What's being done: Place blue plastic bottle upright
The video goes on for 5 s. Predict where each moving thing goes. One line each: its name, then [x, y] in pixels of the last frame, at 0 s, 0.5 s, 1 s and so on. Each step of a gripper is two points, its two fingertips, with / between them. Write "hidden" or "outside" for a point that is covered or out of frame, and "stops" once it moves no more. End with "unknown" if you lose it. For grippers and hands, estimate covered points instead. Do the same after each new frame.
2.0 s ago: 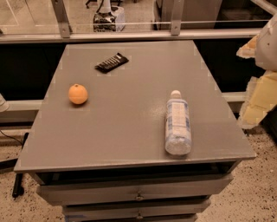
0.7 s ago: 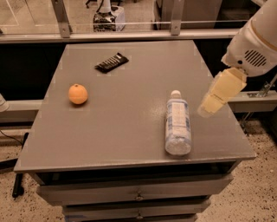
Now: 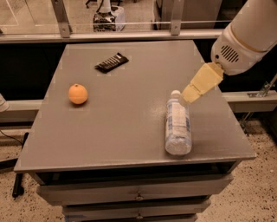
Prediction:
clear plastic bottle with blue and white label: [178, 124] [178, 124] [178, 124] [178, 124] [178, 124] [177, 124] [174, 126] [175, 120] [176, 101] [177, 81] [174, 65]
robot gripper with yellow fingers: [182, 103]/[216, 69] [164, 102]/[215, 82] [150, 101]/[209, 90] [142, 102]/[204, 96] [140, 107]/[204, 105] [143, 113]/[199, 112] [156, 121]/[187, 119] [159, 117]/[182, 113] [160, 97]/[180, 92] [162, 75]/[177, 70] [160, 59]/[172, 53]

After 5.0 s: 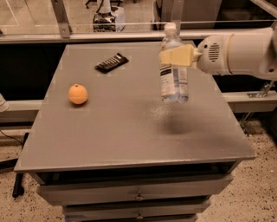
clear plastic bottle with blue and white label: [174, 65] [180, 65] [184, 61] [185, 56] [180, 57] [182, 70] [184, 77] [187, 79] [190, 80] [191, 81] [192, 82]
robot gripper with yellow fingers: [160, 59]/[172, 53] [168, 60]/[178, 53] [172, 55]/[182, 47] [174, 55]/[184, 45] [170, 64]/[180, 48] [172, 78]/[181, 59] [175, 85]/[184, 66] [178, 86]/[187, 68] [182, 87]/[191, 69] [183, 87]/[192, 70] [184, 87]/[193, 71]

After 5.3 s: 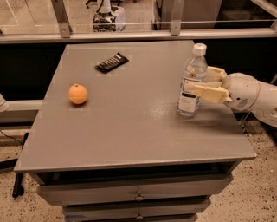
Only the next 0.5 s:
robot gripper with yellow fingers: [185, 88]/[193, 71] [193, 104]/[199, 63]

